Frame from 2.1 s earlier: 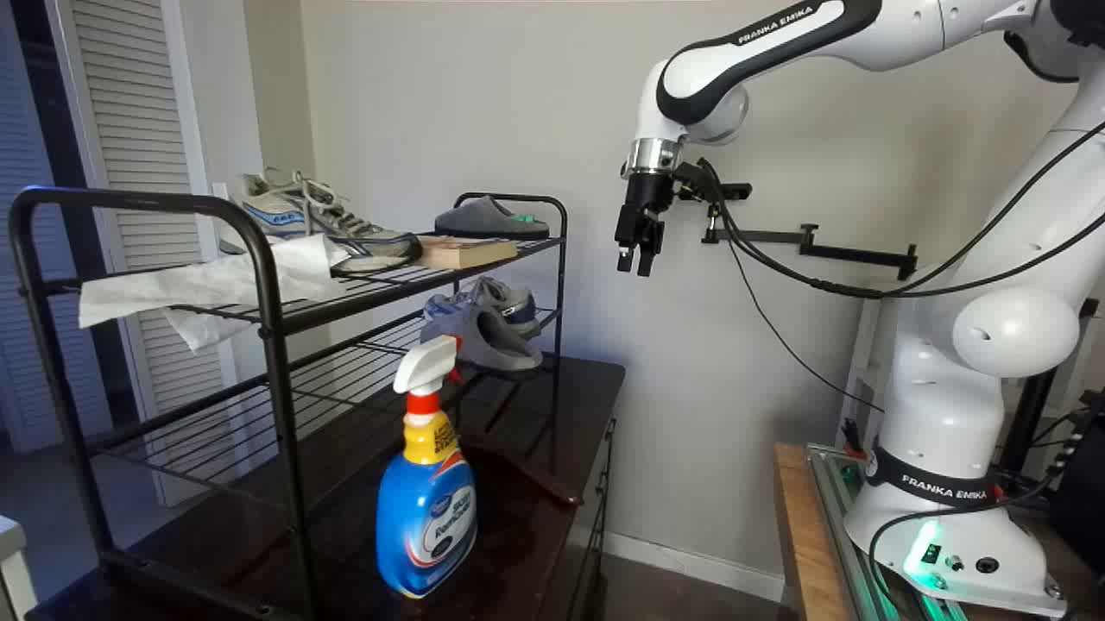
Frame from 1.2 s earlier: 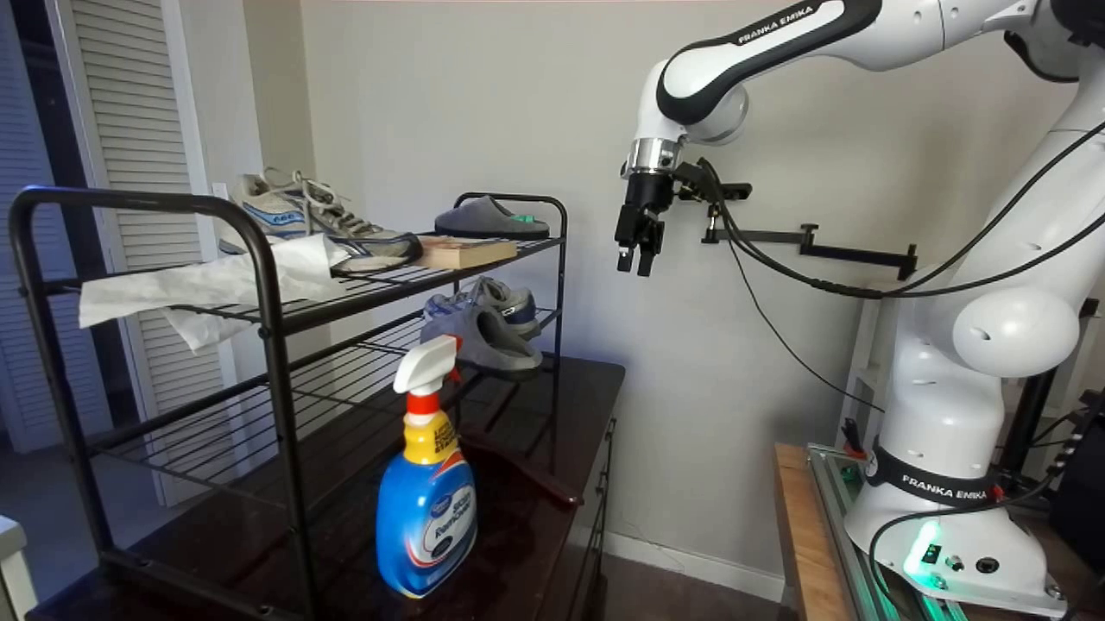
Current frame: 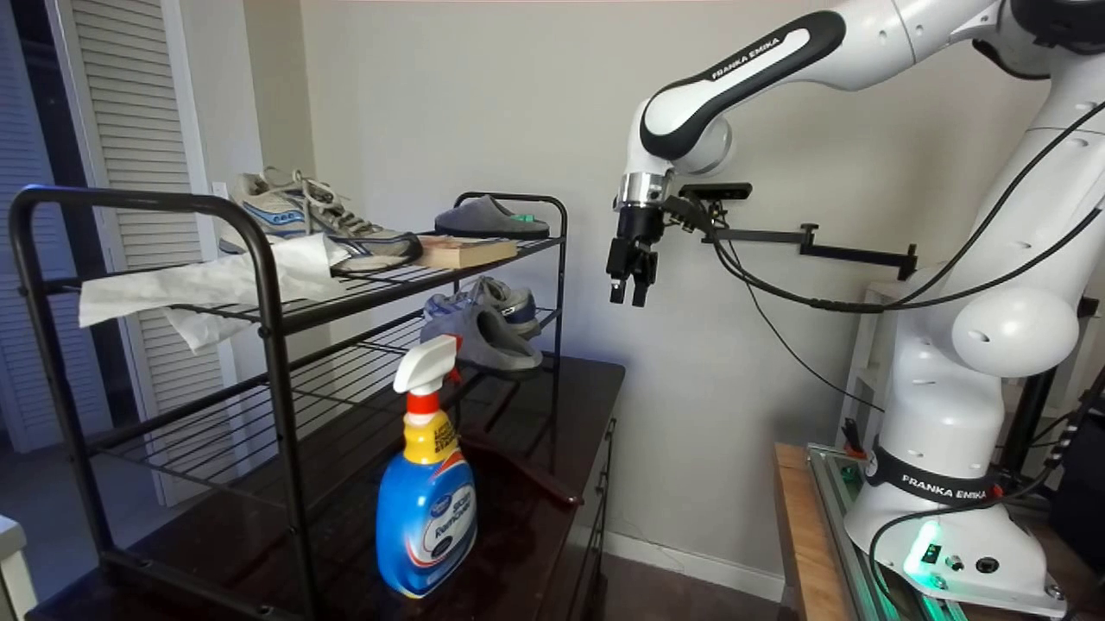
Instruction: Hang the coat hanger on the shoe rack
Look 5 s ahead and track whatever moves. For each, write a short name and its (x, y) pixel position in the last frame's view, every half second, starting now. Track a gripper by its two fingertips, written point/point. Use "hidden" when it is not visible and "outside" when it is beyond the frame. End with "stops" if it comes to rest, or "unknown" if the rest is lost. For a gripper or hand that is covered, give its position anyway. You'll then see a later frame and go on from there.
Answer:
gripper: (638, 307)/(618, 305) (631, 372)/(612, 366) (603, 405)/(575, 399) (592, 440)/(567, 452) (551, 425)/(526, 441) (537, 429)/(507, 448) (516, 402)/(483, 414) (539, 416)/(506, 431) (548, 434)/(516, 452) (545, 443)/(514, 463) (535, 452)/(515, 465)

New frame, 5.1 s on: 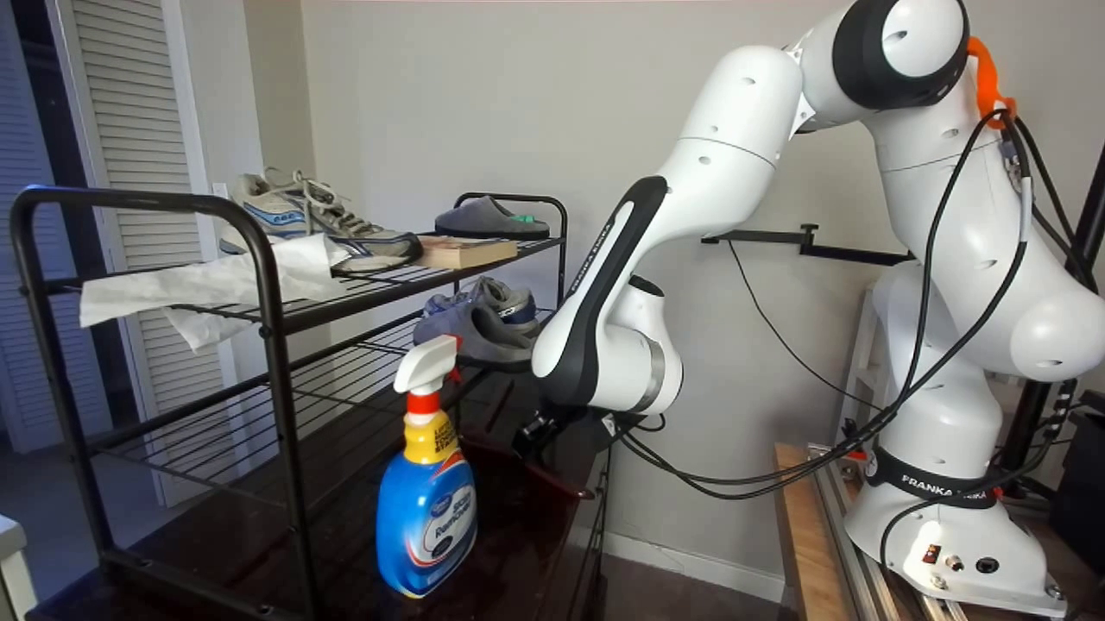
dark wooden coat hanger: (518, 450) (527, 447) (550, 445) (581, 441) (588, 432) (594, 419) (597, 398) (598, 366) (629, 341) (662, 303) (696, 260)
gripper: (533, 452)/(516, 463) (529, 453)/(521, 458) (556, 450)/(549, 455) (589, 448)/(583, 451) (588, 431)/(582, 434) (596, 422)/(590, 424) (597, 397)/(591, 397) (598, 369)/(589, 368) (640, 350)/(630, 349) (664, 294)/(654, 292) (713, 241)/(704, 236)

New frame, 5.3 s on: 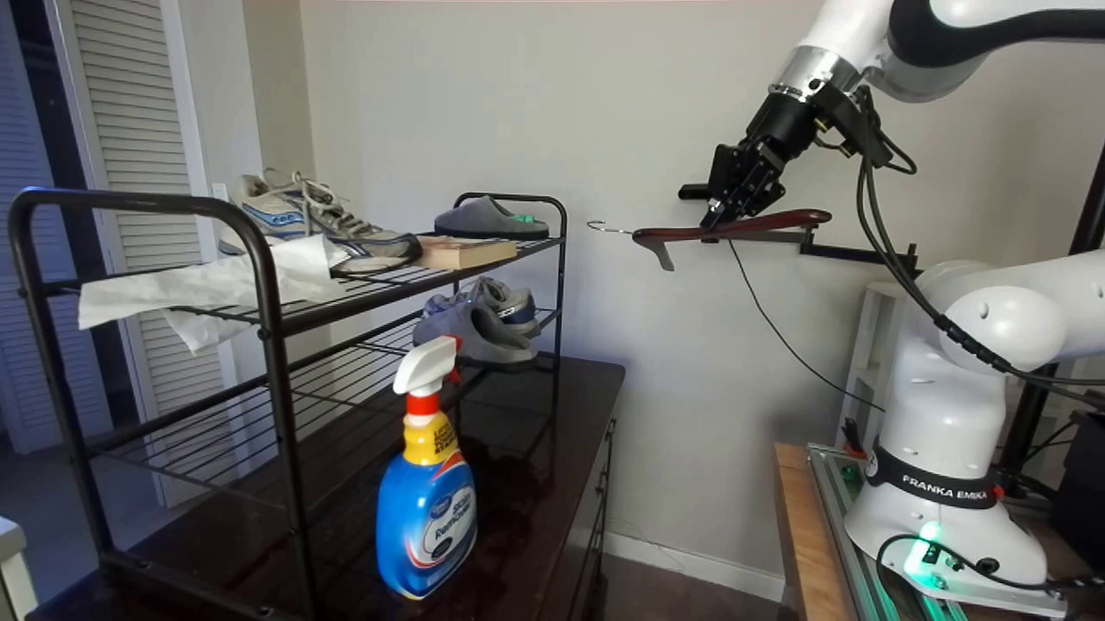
dark wooden coat hanger: (718, 231) (673, 206) (628, 182) (589, 162) (574, 160) (562, 185) (564, 228) (570, 260) (572, 279) (569, 294) (554, 302)
gripper: (714, 234)/(706, 229) (674, 187)/(667, 180) (623, 190)/(614, 183) (592, 158)/(585, 148) (578, 163)/(570, 153) (564, 195)/(556, 188) (571, 239)/(562, 234) (572, 281)/(564, 278) (572, 297)/(564, 293) (574, 324)/(565, 321) (576, 343)/(554, 335)

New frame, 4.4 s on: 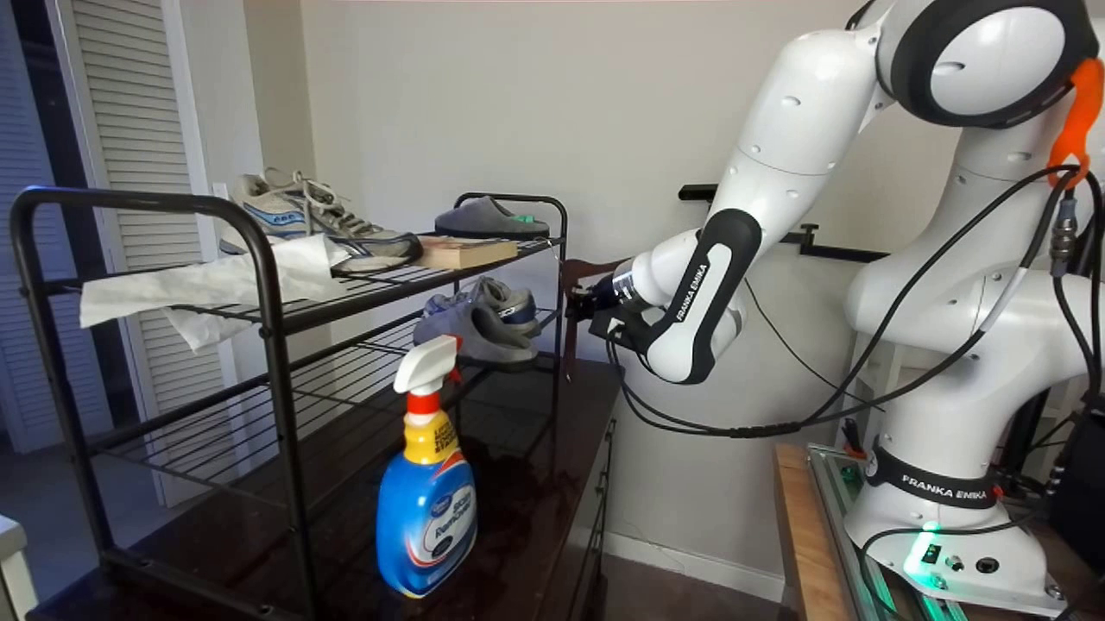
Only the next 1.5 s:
dark wooden coat hanger: (573, 291) (554, 302) stops
gripper: (573, 319)/(565, 315) (574, 340)/(556, 333) (606, 358)/(568, 352) (620, 365)/(586, 368)

